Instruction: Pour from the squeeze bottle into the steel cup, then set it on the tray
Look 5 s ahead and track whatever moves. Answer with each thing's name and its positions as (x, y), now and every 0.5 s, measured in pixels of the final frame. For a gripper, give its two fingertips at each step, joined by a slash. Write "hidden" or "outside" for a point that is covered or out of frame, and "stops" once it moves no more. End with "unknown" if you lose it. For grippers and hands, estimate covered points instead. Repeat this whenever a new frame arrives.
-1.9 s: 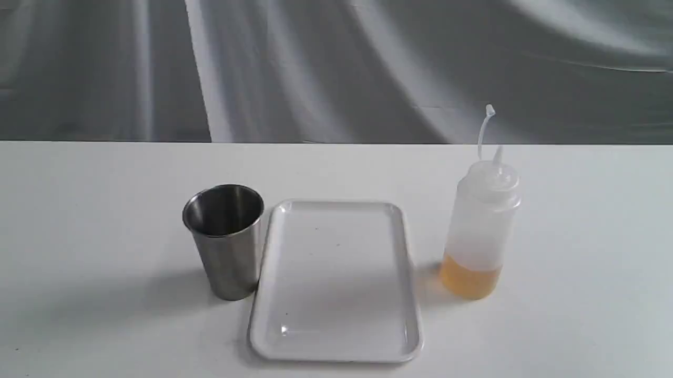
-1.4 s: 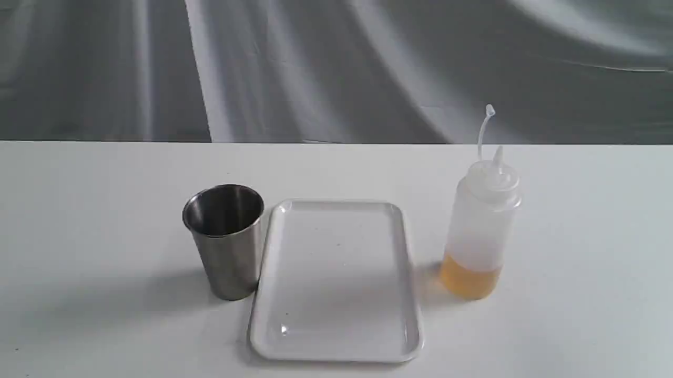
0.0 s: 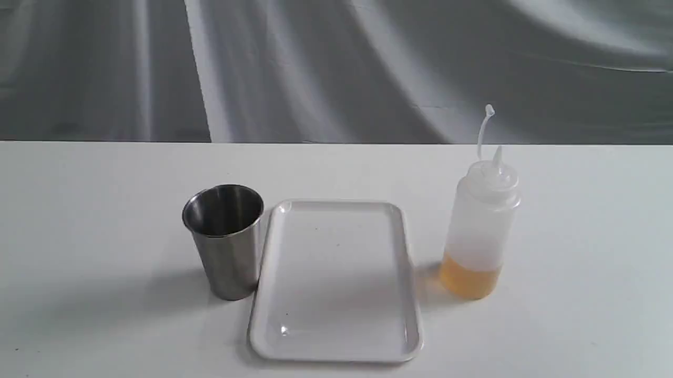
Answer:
robot's right gripper: outside outside (620, 57)/(620, 57) (556, 98)/(556, 98) (558, 120)/(558, 120) (611, 184)/(611, 184) (552, 251)/(552, 251) (464, 279)/(527, 254) (454, 278)/(535, 251) (449, 292)/(520, 256) (447, 278)/(517, 245)

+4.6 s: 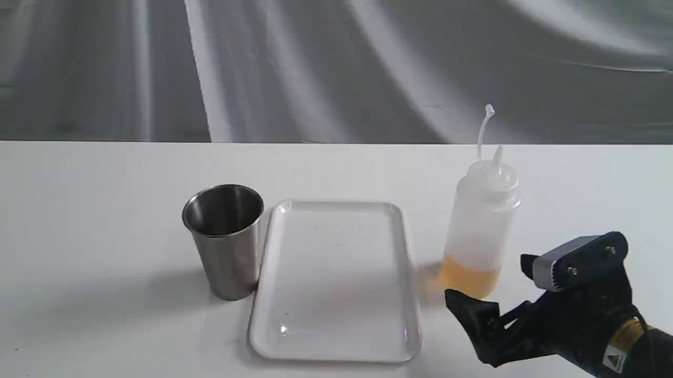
translucent squeeze bottle with amber liquid: (481, 228) (481, 228) (481, 228) (481, 228) (481, 228) (481, 228) (492, 192) (503, 156) (496, 128) (484, 102) (473, 76)
robot's right gripper: (451, 299)/(522, 265) (447, 275)/(517, 244) (439, 258)/(505, 230) (436, 252)/(500, 225) (431, 246)/(495, 220) (428, 242)/(491, 218) (439, 237)/(481, 223) (451, 190)/(496, 175) (494, 80)/(552, 64) (494, 48)/(558, 19) (436, 103)/(489, 68)

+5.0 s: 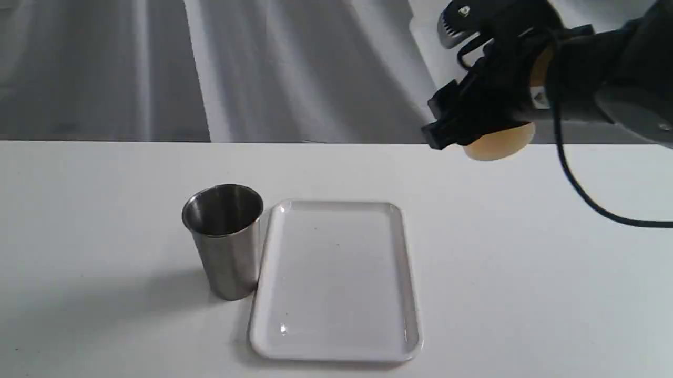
translucent squeeze bottle with amber liquid: (473, 76) (416, 128) (382, 168) (376, 178) (370, 156) (353, 154) (338, 158) (332, 160) (328, 159) (324, 151) (321, 132)
robot's right gripper: (436, 103)/(489, 68) (403, 164)/(444, 125) (377, 202)/(410, 158) (379, 213)/(408, 167) (382, 187)/(406, 137) (370, 182)/(384, 128) (360, 181)/(367, 127) (351, 180)/(346, 127) (354, 171)/(340, 119) (350, 165)/(331, 115) (347, 141)/(324, 91)

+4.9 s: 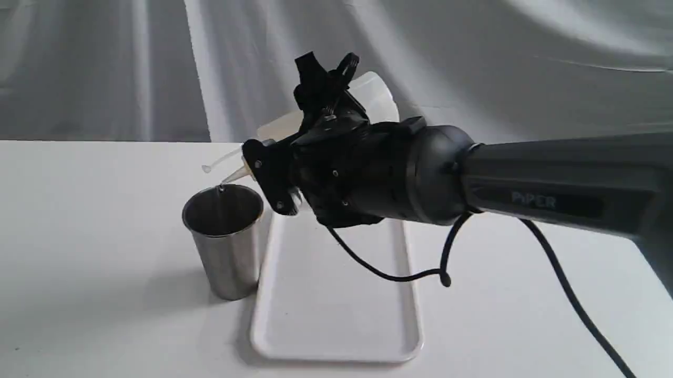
translucent squeeze bottle with amber liquid: (321, 132) (321, 131) (321, 138) (327, 146) (339, 140) (357, 130) (393, 107) (421, 98) (444, 93) (416, 126) (385, 155)
robot's right gripper: (347, 141)/(324, 91) (348, 139)/(323, 90) (349, 152)/(328, 101) (345, 171)/(341, 116) (348, 168)/(367, 116) (334, 161)/(376, 124) (354, 149)/(401, 120) (393, 113)/(449, 87) (395, 114)/(451, 90) (360, 161)/(412, 139) (336, 170)/(384, 151)

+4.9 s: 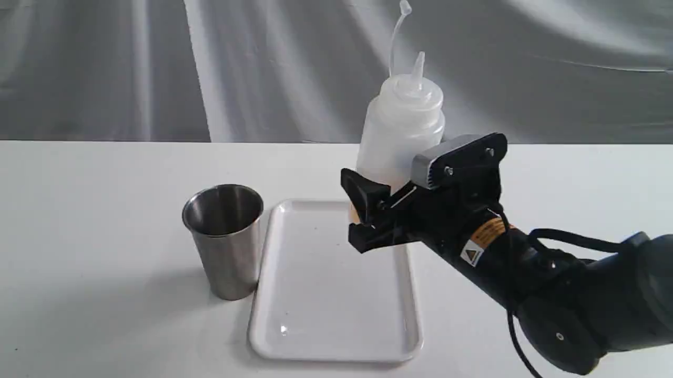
translucent squeeze bottle with amber liquid: (395, 154) (345, 160) (333, 192) (333, 208) (332, 224) (333, 231) (336, 228) (333, 229) stops
robot's right gripper: (345, 175)/(394, 156) (304, 181)/(350, 161) (292, 213)/(336, 192) (293, 232)/(336, 211) (294, 246)/(335, 222) (295, 250)/(336, 224) (299, 245)/(341, 224) (299, 246)/(341, 223) (293, 250)/(347, 220) (290, 249)/(347, 217) (308, 257)/(367, 222)

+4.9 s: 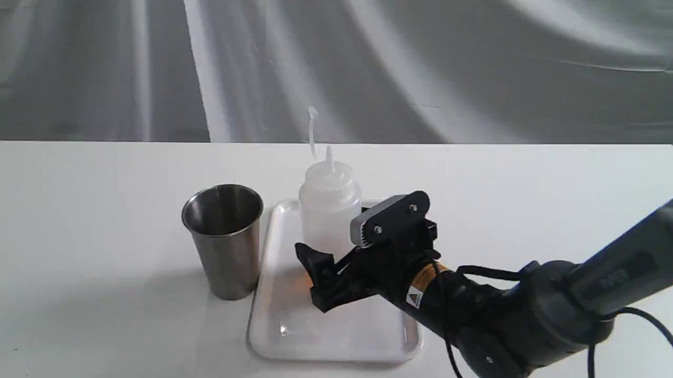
robot's right gripper: (302, 251)/(361, 217) (319, 281)/(378, 238) (365, 247)/(408, 214) (479, 234)/(479, 234) outside outside outside outside outside outside outside

